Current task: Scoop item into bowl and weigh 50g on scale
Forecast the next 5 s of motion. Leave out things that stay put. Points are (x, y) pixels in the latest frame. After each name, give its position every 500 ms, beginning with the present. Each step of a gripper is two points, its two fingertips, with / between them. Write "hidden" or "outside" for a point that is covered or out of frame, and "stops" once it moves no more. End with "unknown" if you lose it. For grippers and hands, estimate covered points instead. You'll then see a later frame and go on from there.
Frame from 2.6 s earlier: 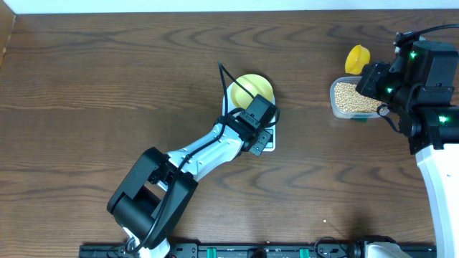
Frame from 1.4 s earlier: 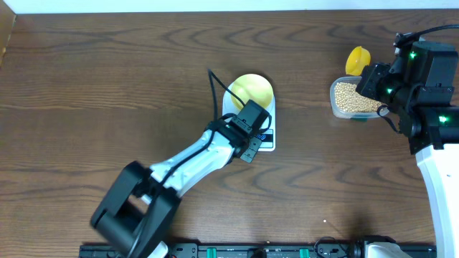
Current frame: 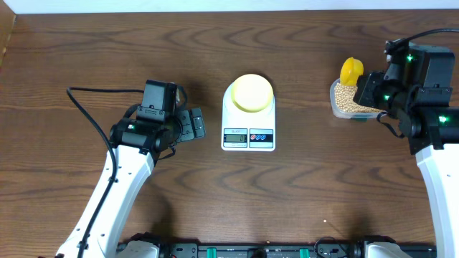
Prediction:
yellow measuring scoop: (353, 75) (353, 80) (356, 83) (360, 79) (362, 67) (361, 62) (361, 62) (360, 68) (359, 73) (359, 74) (358, 77)
robot's left gripper: (165, 127)/(200, 121) (163, 138)/(198, 132) (163, 138)/(198, 132) (163, 139)/(198, 133) (163, 139)/(198, 133) (167, 128)/(201, 122) (184, 132)/(217, 129) (211, 130)/(243, 144) (213, 121)/(245, 136) (204, 119)/(237, 131) (197, 120)/(228, 133)
robot's right gripper: (360, 80)/(360, 80) (359, 88)/(359, 88) (360, 88)/(360, 88) (365, 89)/(365, 89) (369, 69)/(369, 69) (366, 71)/(366, 71) (367, 65)/(367, 65) (365, 75)/(365, 75) (365, 78)/(365, 78) (365, 79)/(365, 79) (364, 83)/(364, 83)

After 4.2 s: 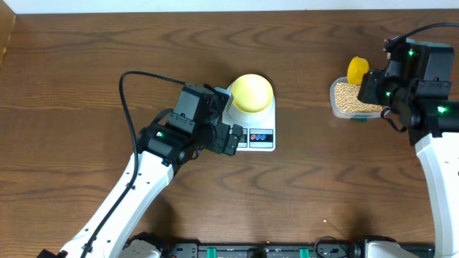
yellow measuring scoop: (359, 73) (359, 75) (358, 79) (359, 77) (359, 77) (358, 83) (362, 95) (377, 82) (383, 74) (376, 86) (371, 93)
robot's left gripper: (209, 120)/(241, 134) (203, 121)/(235, 134) (183, 120)/(213, 131) (207, 120)/(236, 136) stops
robot's right gripper: (365, 78)/(365, 78) (365, 80)/(365, 80) (364, 83)/(364, 83) (364, 81)/(364, 81) (364, 82)/(364, 82) (364, 86)/(364, 86) (370, 102)/(370, 102) (377, 82)/(377, 82) (387, 78)/(387, 78) (377, 90)/(377, 90) (375, 94)/(375, 94)

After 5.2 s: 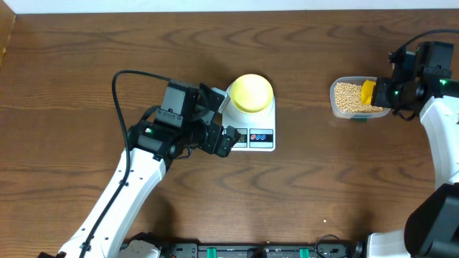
yellow measuring scoop: (370, 94) (367, 94) (364, 94) (360, 95) (358, 94) (360, 96) (361, 98) (359, 96) (357, 93) (358, 92) (366, 91)
robot's right gripper: (377, 93)/(377, 93) (369, 95)/(369, 95) (370, 99)/(370, 99) (367, 101)/(367, 101) (365, 102)/(365, 102) (369, 105)/(369, 105) (371, 108)/(371, 108) (369, 105)/(369, 105) (364, 105)/(364, 105) (363, 106)/(363, 106) (373, 104)/(373, 104)

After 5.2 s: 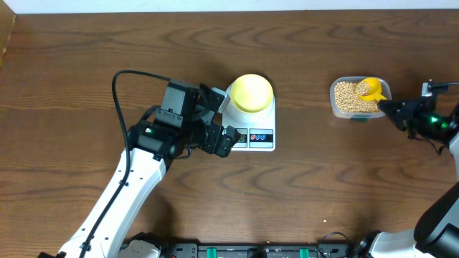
yellow measuring scoop: (371, 90) (369, 85) (354, 81) (321, 79) (289, 77) (271, 77) (274, 72) (270, 73) (266, 73) (262, 74) (260, 80)
robot's right gripper: (380, 103)/(380, 103) (381, 100)/(381, 100) (380, 97)/(380, 97) (343, 96)/(343, 96) (306, 89)/(306, 89) (286, 88)/(286, 88) (287, 84)/(287, 84) (287, 85)/(287, 85) (285, 85)/(285, 85) (270, 88)/(270, 88) (272, 94)/(272, 94)

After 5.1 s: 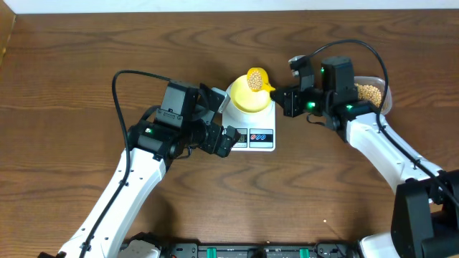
yellow measuring scoop: (260, 81) (257, 82) (257, 81) (257, 80) (255, 80) (253, 80) (313, 76) (373, 74) (366, 83) (369, 87) (373, 94)
robot's right gripper: (271, 94)/(271, 94) (269, 95)/(269, 95) (270, 98)/(270, 98) (268, 95)/(268, 95) (268, 96)/(268, 96) (265, 97)/(265, 97) (320, 80)/(320, 80) (379, 90)/(379, 90) (372, 95)/(372, 95) (374, 101)/(374, 101) (377, 104)/(377, 104)

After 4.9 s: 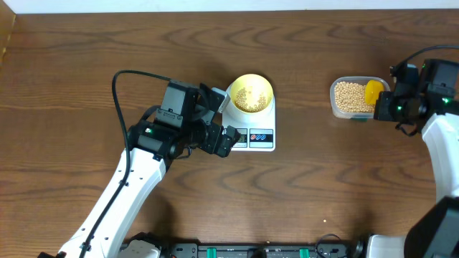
yellow measuring scoop: (374, 94) (369, 93) (360, 95) (357, 95) (360, 97) (366, 94) (368, 90) (348, 85) (309, 78) (281, 77) (261, 82)
robot's right gripper: (378, 104)/(378, 104) (369, 106)/(369, 106) (363, 107)/(363, 107) (362, 106)/(362, 106) (366, 110)/(366, 110) (376, 108)/(376, 108) (381, 106)/(381, 106) (367, 100)/(367, 100) (324, 88)/(324, 88) (286, 87)/(286, 87) (269, 94)/(269, 94)

